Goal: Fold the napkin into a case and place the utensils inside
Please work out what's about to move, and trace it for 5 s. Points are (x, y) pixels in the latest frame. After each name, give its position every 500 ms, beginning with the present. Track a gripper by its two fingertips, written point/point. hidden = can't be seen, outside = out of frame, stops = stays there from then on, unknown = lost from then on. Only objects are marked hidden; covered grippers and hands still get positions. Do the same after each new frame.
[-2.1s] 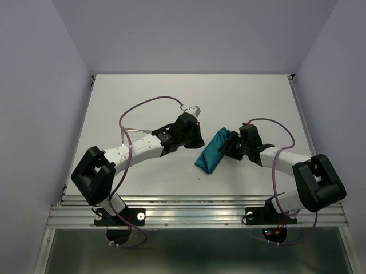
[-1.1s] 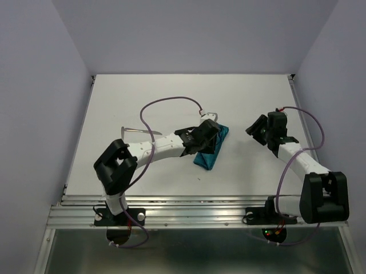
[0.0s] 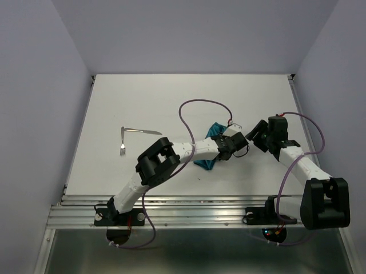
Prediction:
teal cloth napkin: (212, 146) (212, 146) (214, 146) (221, 149) (231, 154) (237, 154) (231, 149) (226, 149) (221, 146) (219, 145) (218, 144)
robot's left gripper: (216, 150)/(221, 153) (217, 150)/(218, 150) (218, 150)/(218, 150) (225, 153)/(225, 153) (234, 155)/(234, 155) (240, 154)/(240, 154) (230, 148)/(230, 148) (222, 146)/(222, 146) (215, 143)/(215, 143) (210, 142)/(213, 141) (199, 130)/(202, 130)
robot's right gripper: (246, 136)/(254, 142) (246, 136)/(254, 143) (246, 138)/(254, 145) (246, 137)/(254, 143) (250, 129)/(258, 137) (252, 128)/(260, 135) (252, 128)/(260, 136) (252, 128)/(260, 136) (252, 129)/(260, 136) (245, 135)/(253, 140) (231, 131)/(232, 132)

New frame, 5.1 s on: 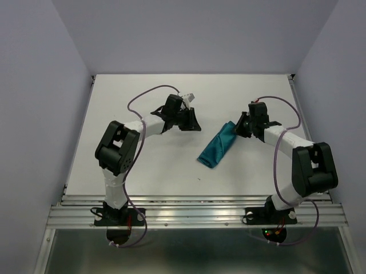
silver table knife: hidden (143, 131) (143, 131) (143, 131) (143, 131) (143, 131) (143, 131) (143, 131) (148, 132) (164, 136) (174, 141)
robot's left gripper: (200, 130)/(201, 130) (206, 153)/(206, 153) (203, 154)/(203, 154) (202, 153)/(202, 153) (176, 132)/(183, 132) (132, 135)/(144, 126) (137, 128)/(146, 121) (138, 135)/(145, 127) (144, 130)/(144, 130) (165, 135)/(168, 135) (172, 139)/(181, 139)
robot's right gripper: (230, 131)/(231, 131) (227, 126)/(227, 126) (230, 124)/(232, 124) (230, 132)/(231, 133) (232, 122)/(238, 126) (231, 127)/(240, 132) (230, 130)/(239, 134) stops

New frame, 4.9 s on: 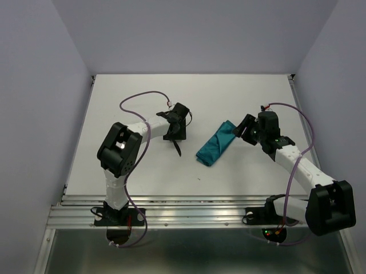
silver table knife: (174, 141) (174, 141) (175, 141) (182, 144) (192, 146) (199, 149) (206, 150) (210, 156) stops
robot's left gripper: (171, 139)/(181, 139) (171, 138)/(179, 137) (174, 137)/(174, 137) (183, 141)/(183, 141) (198, 141)/(198, 141) (205, 146)/(205, 146) (210, 147)/(210, 147) (207, 153)/(207, 153) (209, 154)/(214, 156) (210, 152)/(217, 156) (210, 153)/(214, 155)
robot's right gripper: (231, 131)/(239, 135) (231, 131)/(240, 136) (232, 133)/(240, 137) (232, 133)/(241, 137) (233, 133)/(241, 137) (233, 121)/(242, 126) (232, 114)/(240, 120) (229, 115)/(237, 121) stops

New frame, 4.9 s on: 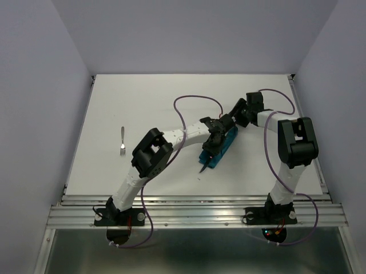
silver table knife: (210, 158) (209, 157) (208, 157) (208, 159) (208, 161) (210, 160) (207, 162) (207, 162) (205, 163) (205, 163) (208, 161)
robot's left gripper: (210, 153)/(214, 155) (211, 154)/(212, 154) (212, 153)/(213, 154) (210, 157)/(211, 158) (211, 158)/(213, 159) (214, 157)/(216, 158) (211, 159)/(212, 160) (209, 159)/(210, 159) (207, 160)/(209, 161) (206, 162)/(208, 162) (210, 160)/(212, 160)

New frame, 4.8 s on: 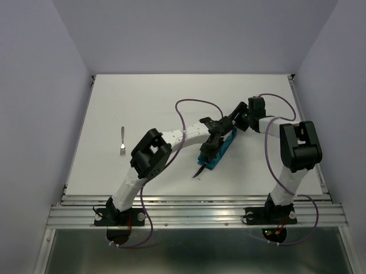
silver table knife: (206, 163) (210, 160) (211, 159) (213, 158) stops
robot's left gripper: (208, 161)/(210, 161) (213, 158)/(214, 159) (217, 157)/(218, 158) (219, 154)/(220, 155) (214, 153)/(221, 156) (211, 156)/(217, 159) (209, 161)/(216, 164) (211, 162)/(215, 164) (210, 161)/(216, 164) stops

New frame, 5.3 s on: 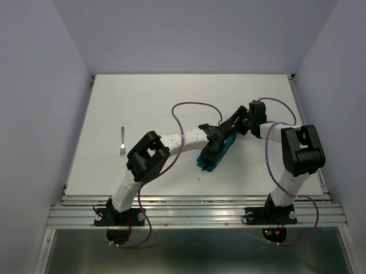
silver table knife: (213, 155) (212, 155) (215, 154) (217, 152) stops
robot's left gripper: (209, 160)/(213, 162) (208, 160)/(211, 161) (211, 156)/(214, 157) (215, 155)/(218, 156) (216, 153)/(219, 155) (214, 152)/(221, 156) (208, 144)/(216, 147) (145, 133)/(154, 132) (113, 142)/(121, 138) (114, 145)/(121, 142) (116, 137)/(124, 134)
robot's right gripper: (226, 122)/(233, 128) (226, 122)/(233, 128) (225, 123)/(232, 128) (224, 123)/(231, 128) (224, 123)/(231, 128) (224, 123)/(231, 128) (230, 123)/(241, 131) (224, 115)/(237, 121) (206, 124)/(219, 127) stops

